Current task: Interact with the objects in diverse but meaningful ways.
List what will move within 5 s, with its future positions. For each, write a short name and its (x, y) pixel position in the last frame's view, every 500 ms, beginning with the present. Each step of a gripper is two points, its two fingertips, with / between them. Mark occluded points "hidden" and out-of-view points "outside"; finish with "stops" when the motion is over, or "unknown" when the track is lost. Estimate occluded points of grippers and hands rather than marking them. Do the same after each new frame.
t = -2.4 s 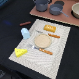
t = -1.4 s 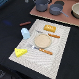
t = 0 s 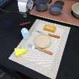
dark red toy sausage: (25, 24) (25, 24) (25, 24) (25, 24) (25, 24) (25, 24) (27, 19) (28, 14) (30, 11) (32, 14) (32, 23)
gripper: (25, 15)/(27, 9) (26, 19)/(25, 13) (26, 23)/(25, 17) (26, 25)/(25, 19) (26, 25)/(25, 21) (26, 25)/(26, 23) (27, 19)/(26, 18) (29, 14)/(28, 13) (31, 9)/(30, 8) (32, 13)/(31, 11) (32, 23)/(32, 21)

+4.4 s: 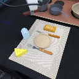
dark red toy sausage: (32, 12) (32, 21) (32, 31) (31, 39) hidden hidden hidden hidden hidden hidden (38, 56)
gripper: (32, 11)/(31, 10) (32, 21)/(32, 19) (31, 29)/(32, 27) (31, 40)/(31, 38) (32, 50)/(33, 48) (34, 56)/(35, 54) (35, 57)/(36, 54) (37, 58)/(38, 51) (38, 57)/(40, 44) (33, 46)/(35, 34) (31, 39)/(33, 28)

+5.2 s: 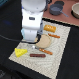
light blue toy milk carton: (25, 33) (25, 33) (25, 33) (25, 33) (25, 33) (26, 33) (27, 30) (31, 22) (35, 15) (31, 17) (31, 18)
gripper: (31, 37)/(32, 26) (31, 33)/(31, 23) (29, 33)/(28, 24) (27, 33)/(26, 25) (27, 36)/(25, 28) (26, 35)/(25, 28) (27, 33)/(26, 28) (37, 24)/(35, 19) (38, 13)/(36, 8) (33, 17)/(31, 13) (32, 18)/(30, 14)

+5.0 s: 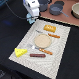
light blue toy milk carton: (31, 18) (32, 19) stops
gripper: (32, 18)/(30, 14) (36, 14)/(32, 9) (38, 7)/(36, 2) (41, 7)/(41, 2) (47, 12)/(47, 5) (49, 19)/(51, 12) (48, 23)/(51, 16) (47, 27)/(50, 19) (47, 30)/(50, 23) (47, 30)/(50, 23) (48, 29)/(50, 24)

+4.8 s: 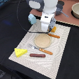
golden toy bread loaf: (50, 28) (50, 25) (49, 21) (48, 20) (42, 24) (36, 28) (32, 32) (28, 34) (28, 35) stops
gripper: (47, 29)/(50, 24) (49, 28)/(50, 23) (49, 21)/(52, 17) (44, 18)/(47, 14) (38, 23)/(41, 19) (32, 27)/(36, 24) (26, 31)/(31, 28) (24, 33)/(28, 29) (24, 34)/(30, 29) (21, 28)/(30, 22) (17, 33)/(26, 27)

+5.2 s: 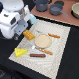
yellow toy cheese wedge: (20, 52) (20, 52) (20, 52) (20, 52) (20, 52) (20, 52) (20, 52) (20, 53) (19, 53) (23, 47) (36, 35)
gripper: (17, 37)/(24, 29) (16, 42)/(18, 33) (16, 48)/(16, 38) (18, 51)/(17, 40) (19, 54)/(18, 43) (18, 57)/(18, 46) (18, 58)/(18, 47) (18, 57)/(18, 50) (17, 58)/(17, 51) (22, 52)/(21, 44) (36, 38)/(34, 31)

